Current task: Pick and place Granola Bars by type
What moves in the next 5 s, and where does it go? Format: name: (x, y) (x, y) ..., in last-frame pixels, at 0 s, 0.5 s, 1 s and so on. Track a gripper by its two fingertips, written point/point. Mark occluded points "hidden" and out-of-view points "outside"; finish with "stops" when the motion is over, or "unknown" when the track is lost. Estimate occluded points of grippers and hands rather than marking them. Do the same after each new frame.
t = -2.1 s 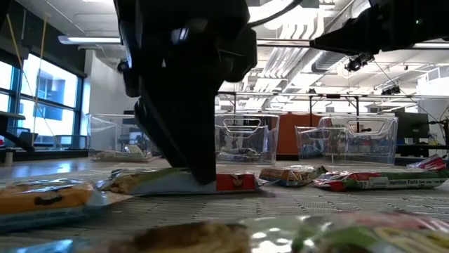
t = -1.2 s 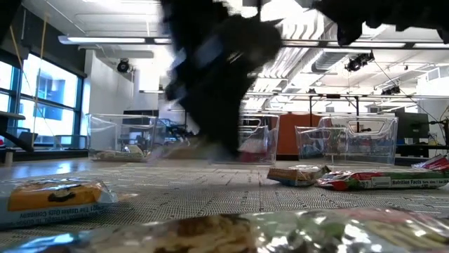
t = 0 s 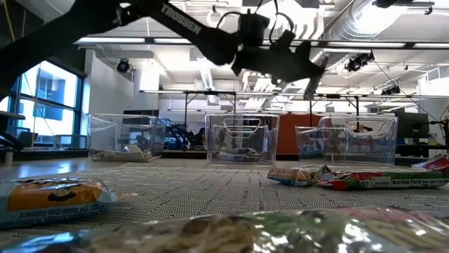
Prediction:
red and green granola bar: (315, 79) (318, 110) (323, 110) (328, 117) (345, 143) (347, 160) stops
red and green granola bar: (436, 164) (436, 164) (436, 164) (436, 164) (436, 164) (436, 164) (436, 164) (436, 164) hidden (425, 39) (363, 55)
red and green granola bar: (384, 180) (384, 180) (384, 180) (384, 180) (384, 180) (384, 180) (384, 180) (384, 180) (396, 182) (409, 183) (411, 183)
blue and orange granola bar: (48, 202) (48, 202) (48, 202) (48, 202) (48, 202) (48, 202) (48, 202) (48, 202) (53, 200) (60, 197) (62, 196)
blue and orange granola bar: (299, 175) (299, 175) (299, 175) (299, 175) (299, 175) (299, 175) (299, 175) (299, 175) (313, 176) (327, 177) (328, 177)
red and green Chewy bar: (253, 238) (253, 238) (253, 238) (253, 238) (253, 238) (253, 238) (253, 238) (253, 238) (243, 238) (233, 238) (232, 238)
clear plastic bin: (358, 141) (358, 141) (358, 141) (348, 141) stops
robot's left gripper: (318, 72)/(324, 69) (320, 104)/(326, 103) (326, 106)/(331, 107) (324, 108)/(330, 108) (319, 101)/(329, 102) (292, 57)/(298, 54) (261, 33)/(267, 26) stops
robot's right gripper: outside outside outside outside outside (397, 3)/(378, 18) outside outside outside outside (352, 65)/(351, 63)

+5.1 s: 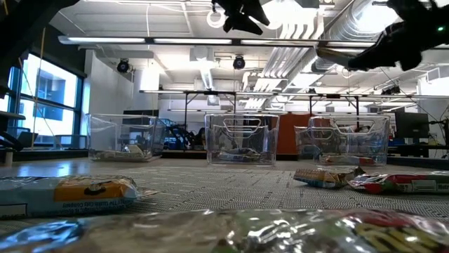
red and green granola bar: (347, 59) (335, 93) (333, 115) (330, 137) (331, 142) (333, 143) (335, 145) (338, 152) (340, 157) stops
robot's right gripper: (349, 65)/(349, 63) (333, 96)/(336, 96) (335, 140)/(338, 140) (333, 139)/(335, 139) (337, 129)/(338, 128) (338, 134)/(337, 132) (340, 134)/(339, 131) (333, 122)/(332, 119) (348, 72)/(340, 79) (409, 98)/(380, 110) outside/(410, 136)

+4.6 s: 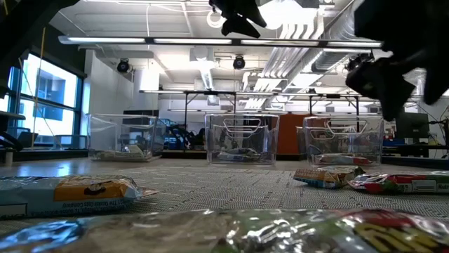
red and green granola bar: (411, 183) (411, 183) (413, 182) (412, 157) (364, 78) (335, 84) (336, 134) (339, 156) stops
red and green Chewy bar: (232, 238) (232, 238) (237, 237) (243, 237) stops
robot's left gripper: (259, 35)/(265, 26) (259, 36)/(265, 26) (259, 36)/(264, 27) (259, 36)/(264, 27) (259, 36)/(264, 27) (259, 36)/(264, 27) (259, 36)/(264, 26) (259, 36)/(264, 26) (239, 30)/(244, 19) (228, 22)/(234, 12) (188, 17)/(193, 5)
robot's right gripper: (424, 103)/(389, 116) (447, 149)/(397, 149) outside/(407, 196) (448, 172)/(424, 170) (345, 68)/(341, 69) (331, 72)/(332, 71) (337, 133)/(338, 131) (324, 98)/(325, 98) (308, 41)/(302, 48) (330, 13)/(307, 24) (337, 29)/(311, 40)

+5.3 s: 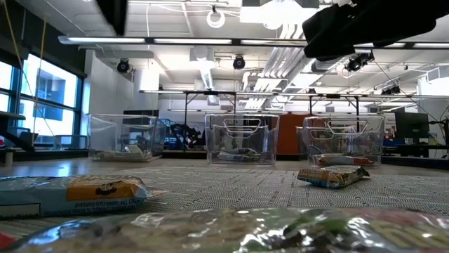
blue and orange granola bar: (70, 196) (70, 196) (70, 196) (75, 197) (80, 181) (74, 181) (102, 150) (147, 95) (155, 63) (135, 99) (139, 128)
red and green Chewy bar: (244, 237) (244, 237) (244, 237) (258, 237) (265, 236) (247, 233) (237, 231) stops
clear plastic bin: (126, 138) (126, 138) (126, 138) (126, 138) (126, 138) (126, 138) (126, 138) (126, 138) (126, 138) (127, 137) (135, 134)
robot's left gripper: (127, 39)/(120, 30) (139, 105)/(122, 80) (121, 127)/(114, 100) (83, 148)/(33, 115) (106, 185)/(68, 185) (100, 186)/(68, 195) (105, 183)/(90, 188) (168, 96)/(169, 93) (168, 63)/(171, 66) (130, 106)/(134, 111) (143, 140)/(148, 142)

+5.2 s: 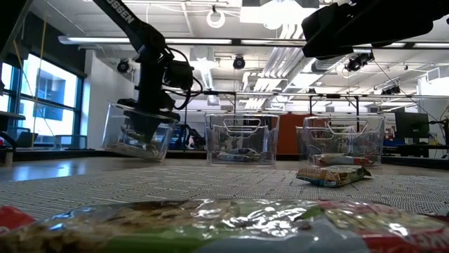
blue and orange granola bar: (140, 140) (143, 141) (145, 142) (146, 143) (147, 144) stops
clear plastic bin: (138, 133) (143, 135) (147, 137) stops
robot's left gripper: (143, 139)/(148, 141) (144, 137)/(149, 140) (147, 138)/(150, 141) (147, 137)/(151, 140) (148, 136)/(152, 139) (150, 140)/(155, 142) (146, 135)/(156, 139) (169, 81)/(180, 77) (175, 45)/(182, 38) (170, 53)/(173, 30) (184, 34)/outside
robot's right gripper: (334, 42)/(308, 50) (334, 42)/(308, 50) (334, 42)/(308, 50) (331, 47)/(304, 48) (331, 48)/(304, 48) (331, 48)/(304, 48) (331, 48)/(304, 48) (331, 48)/(304, 48) (331, 48)/(304, 48) (326, 39)/(300, 36) outside/(286, 5)

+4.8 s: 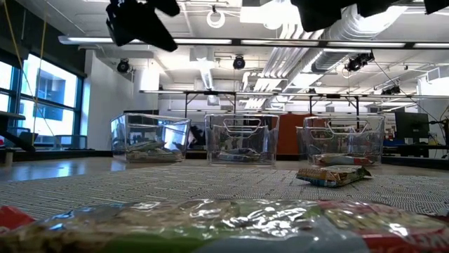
blue and orange granola bar: (333, 176) (333, 176) (333, 176) (334, 176) (326, 175) (311, 150) (210, 47) (166, 79) (155, 125) (154, 148) (154, 148)
red and green Chewy bar: (235, 231) (235, 231) (235, 231) (235, 231) (231, 226) (227, 228) stops
robot's left gripper: (172, 47)/(172, 16) (185, 33)/outside (188, 34)/(191, 0) (188, 34)/outside (188, 34)/outside (186, 30)/outside outside outside outside stops
robot's right gripper: outside (328, 40)/(305, 48) (346, 161)/(324, 159) (353, 175)/(327, 172) (351, 182)/(318, 175) (339, 169)/(322, 167) (199, 35)/(198, 35) (162, 73)/(165, 73) (159, 118)/(163, 118) (158, 118)/(165, 118) (165, 58)/(169, 60)

